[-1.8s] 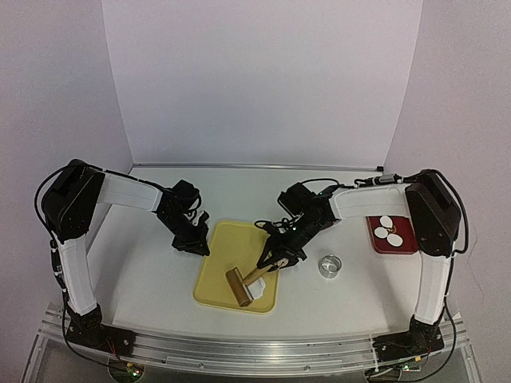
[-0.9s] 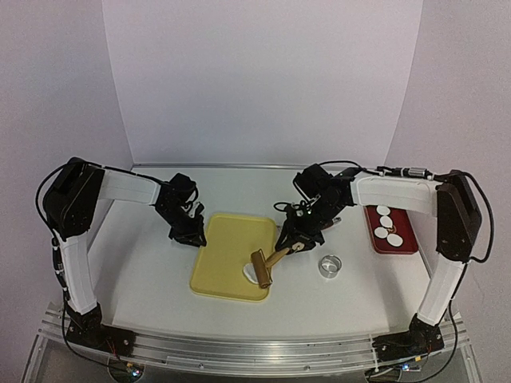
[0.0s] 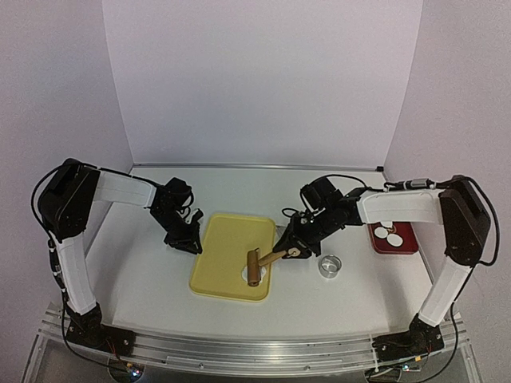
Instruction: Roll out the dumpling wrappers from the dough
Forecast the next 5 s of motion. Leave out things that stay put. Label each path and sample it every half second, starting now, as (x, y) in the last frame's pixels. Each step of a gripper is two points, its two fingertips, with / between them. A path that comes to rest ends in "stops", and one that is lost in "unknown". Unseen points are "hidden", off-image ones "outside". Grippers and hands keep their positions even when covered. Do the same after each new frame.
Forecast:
wooden dough roller: (263, 263) (266, 266) (252, 267) (251, 267) (267, 269) (256, 267) (253, 267) (253, 267) (254, 266) (253, 266) (261, 268)
robot's right gripper: (275, 251)/(282, 256) (280, 254)/(287, 260) (263, 256)/(270, 261) (277, 258)/(284, 264) (283, 260)/(289, 267) (273, 259)/(279, 265) (270, 256)/(276, 262) (273, 257)/(279, 263) (276, 260)/(283, 265) stops

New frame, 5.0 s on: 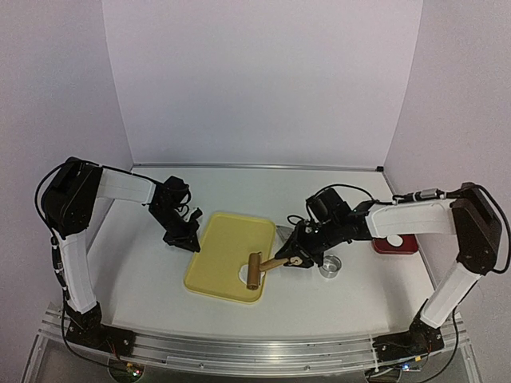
wooden dough roller: (263, 268) (245, 268) (236, 261) (240, 233) (255, 210) (285, 210) (303, 211) (297, 224) (281, 241) (270, 252) (269, 251)
yellow tray: (232, 257) (232, 256) (228, 255) (218, 255) (211, 255) (211, 255) (212, 255) (220, 260) (230, 268) (236, 272) (235, 272)
flattened white dough: (251, 274) (249, 274) (247, 272) (240, 266) (236, 262) (236, 261) (237, 261) (244, 258) (254, 254) (259, 252) (259, 252)
robot's left gripper: (197, 250)/(197, 250) (197, 250)/(197, 250) (194, 248)/(194, 248) (181, 249)/(182, 249) (165, 255)/(184, 246) (193, 204)/(209, 208) (199, 211)/(209, 215) (192, 229)/(192, 229) (176, 263)/(186, 263) (183, 255)/(192, 254) (187, 256)/(187, 256)
robot's right gripper: (279, 261)/(286, 267) (263, 260)/(270, 266) (250, 250)/(257, 255) (236, 230)/(245, 233) (260, 196)/(268, 199) (309, 207)/(317, 211) (323, 202)/(330, 208) (313, 211)/(320, 216) (292, 224)/(299, 229) (283, 237)/(290, 243) (282, 238)/(290, 243)

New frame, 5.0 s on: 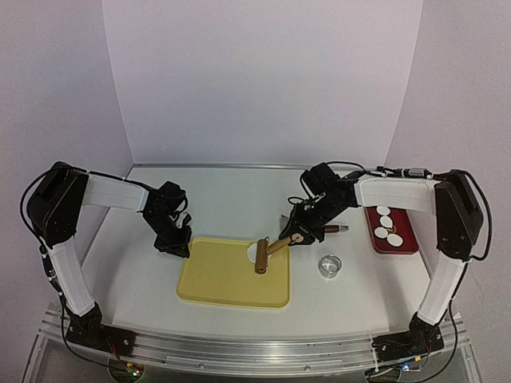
wooden dough roller: (269, 251) (265, 251) (263, 250) (260, 251) (252, 256) (242, 264) (248, 259) (271, 247) (274, 254) stops
robot's left gripper: (187, 256)/(187, 256) (187, 255)/(187, 255) (187, 255)/(187, 255) (187, 255)/(187, 255) (187, 255)/(187, 255) (188, 254)/(188, 254) (195, 242)/(200, 242) (183, 249)/(197, 247) (187, 259)/(187, 259) stops
robot's right gripper: (282, 238)/(289, 243) (278, 238)/(286, 244) (276, 240)/(284, 245) (272, 242)/(280, 247) (265, 244)/(273, 249) (247, 245)/(255, 248) (256, 235)/(264, 238) (280, 228)/(287, 232) (282, 235)/(290, 237) (282, 237)/(290, 239) (280, 239)/(287, 241)

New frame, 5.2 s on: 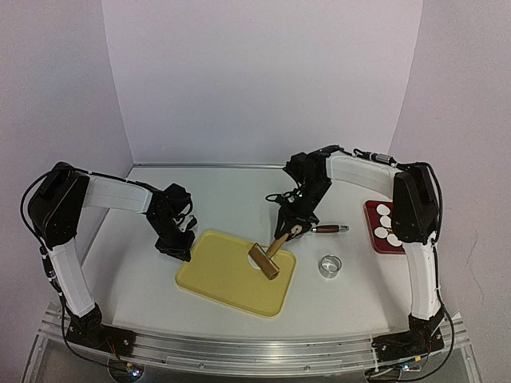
wooden dough roller: (269, 255) (267, 256) (267, 258) (265, 258) (263, 259) (260, 263) (257, 266) (261, 256) (264, 245) stops
flattened white dough: (260, 258) (259, 258) (259, 258) (259, 258) (259, 258) (259, 258) (258, 257) (258, 253) (257, 248) stops
robot's left gripper: (188, 260)/(188, 260) (188, 260)/(188, 260) (188, 260)/(188, 260) (188, 260)/(188, 260) (188, 260)/(188, 260) (188, 260)/(188, 260) (188, 262)/(188, 262) (185, 263)/(198, 260) (209, 220)/(225, 222) (219, 228)/(229, 233) (219, 236)/(223, 239)
robot's right gripper: (278, 241)/(286, 243) (276, 243)/(284, 245) (276, 244)/(283, 246) (275, 245)/(283, 247) (274, 246)/(281, 248) (266, 252)/(274, 254) (262, 257)/(269, 258) (258, 225)/(264, 227) (277, 216)/(285, 221) (277, 227)/(284, 232) (276, 229)/(283, 235)

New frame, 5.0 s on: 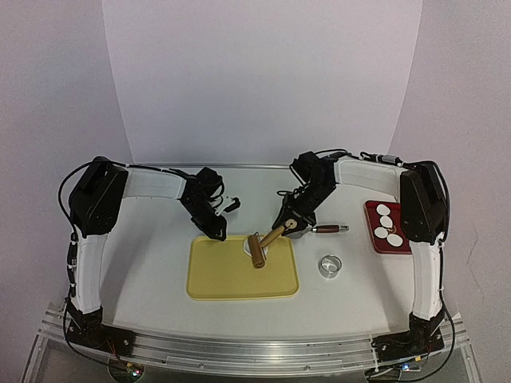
wooden dough roller: (264, 244) (262, 243) (260, 242) (257, 242) (253, 244) (250, 244) (245, 247) (242, 254) (252, 272) (260, 274) (256, 249)
flattened white dough: (255, 247) (255, 244) (253, 243) (251, 243) (249, 243) (246, 244) (243, 244) (241, 246) (238, 249) (236, 252) (236, 253)
robot's left gripper: (219, 236)/(224, 239) (220, 239)/(222, 241) (220, 241)/(222, 243) (220, 243)/(221, 244) (220, 243)/(221, 244) (220, 244)/(221, 245) (220, 245)/(220, 245) (220, 245)/(220, 245) (217, 250)/(218, 250) (201, 272)/(209, 273) (211, 256)/(218, 256)
robot's right gripper: (276, 230)/(283, 235) (274, 230)/(282, 235) (272, 231)/(279, 236) (268, 231)/(276, 236) (263, 233)/(271, 237) (260, 235)/(268, 239) (257, 237)/(265, 241) (250, 241)/(258, 245) (251, 266)/(260, 268) (271, 244)/(280, 247) (263, 237)/(271, 243)

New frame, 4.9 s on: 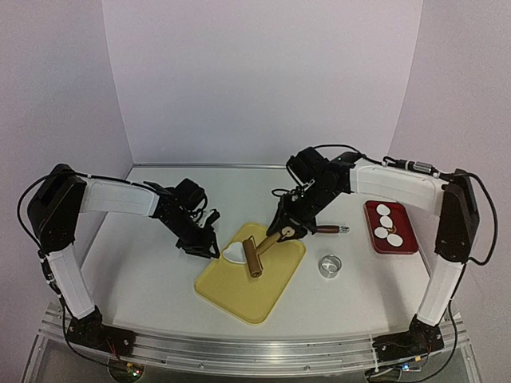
wooden dough roller: (260, 251) (243, 242) (241, 246) (239, 246) (240, 248) (244, 248) (243, 247) (241, 246) (238, 246) stops
robot's right gripper: (269, 234)/(277, 239) (254, 226)/(261, 233) (256, 235)/(263, 242) (251, 236)/(258, 243) (256, 241)/(262, 248) (256, 241)/(263, 248) (251, 239)/(258, 246) (256, 239)/(262, 246) (255, 241)/(262, 248) stops

